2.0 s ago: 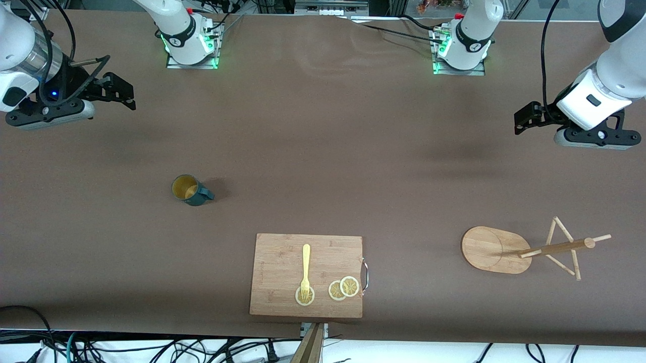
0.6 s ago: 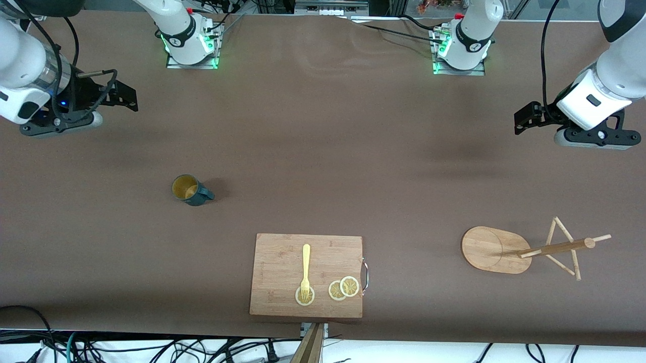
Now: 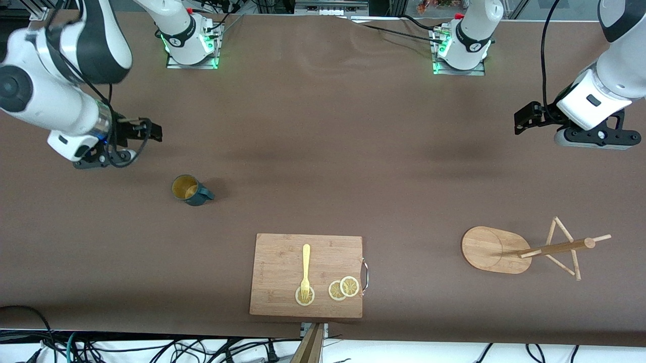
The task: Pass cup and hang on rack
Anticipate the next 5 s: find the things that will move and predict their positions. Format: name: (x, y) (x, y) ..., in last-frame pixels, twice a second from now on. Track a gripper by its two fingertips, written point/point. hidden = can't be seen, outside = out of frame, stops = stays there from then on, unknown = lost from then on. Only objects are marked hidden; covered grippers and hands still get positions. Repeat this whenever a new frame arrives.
teal mug with yellow interior: (191, 191) (191, 191) (191, 191) (191, 191) (206, 190) (260, 179) (324, 165) (362, 161) (367, 160) stops
robot's left gripper: (517, 131)/(556, 133) (517, 131)/(556, 133) (517, 131)/(556, 133) (517, 131)/(556, 133) (517, 131)/(556, 133) (517, 131)/(556, 133) (516, 132)/(555, 135) (513, 138)/(551, 141) (511, 150)/(549, 153) (509, 180)/(546, 183) (483, 193)/(517, 198)
robot's right gripper: (127, 144)/(158, 139) (144, 178)/(172, 174) (155, 188)/(179, 185) (171, 188)/(180, 187) (184, 189)/(185, 189) (231, 180)/(232, 180) (310, 163)/(312, 163) (348, 157)/(350, 157) (355, 156)/(356, 156) (349, 159)/(361, 158) (331, 158)/(351, 157)

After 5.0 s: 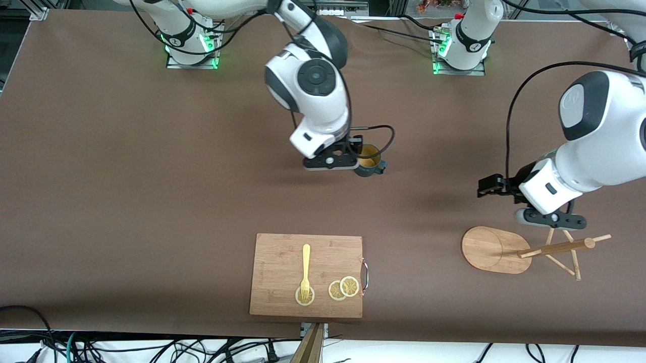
teal mug with yellow interior: (368, 160) (368, 160) (368, 160) (368, 160) (368, 160) (368, 160) (366, 160) (363, 160) (387, 154) (413, 148) (439, 142)
robot's left gripper: (479, 193)/(513, 198) (440, 188)/(466, 203) (412, 176)/(430, 197) (402, 157)/(408, 184) (390, 146)/(388, 174) (384, 141)/(378, 166) (379, 151)/(376, 169) (374, 160)/(373, 166) (380, 160)/(379, 166) (411, 154)/(409, 160) (451, 140)/(449, 147)
robot's right gripper: (326, 158)/(349, 157) (238, 167)/(273, 171) (142, 146)/(180, 148) (94, 111)/(132, 112) (79, 113)/(116, 114) (64, 107)/(104, 109) (67, 105)/(106, 107) (66, 107)/(105, 109) stops

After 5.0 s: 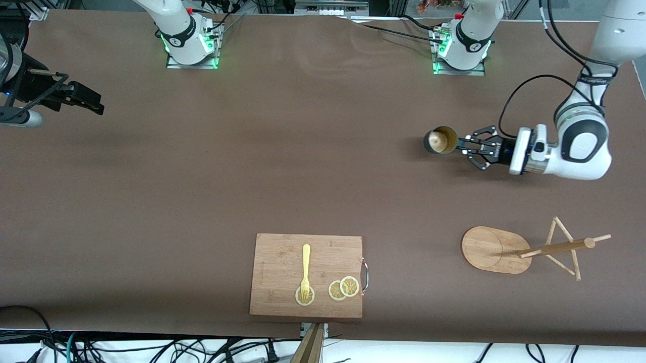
teal mug with yellow interior: (441, 141) (479, 153) (511, 168) (529, 187) (545, 205) (549, 213) (552, 220) (550, 224) stops
robot's left gripper: (454, 141)/(453, 147) (505, 147)/(503, 154) (533, 168)/(532, 173) (557, 183)/(554, 186) (565, 203)/(562, 204) (568, 209)/(564, 208) (575, 217)/(569, 215) (583, 215)/(568, 212) (587, 200)/(581, 197) (559, 188)/(585, 192) (536, 164)/(576, 171)

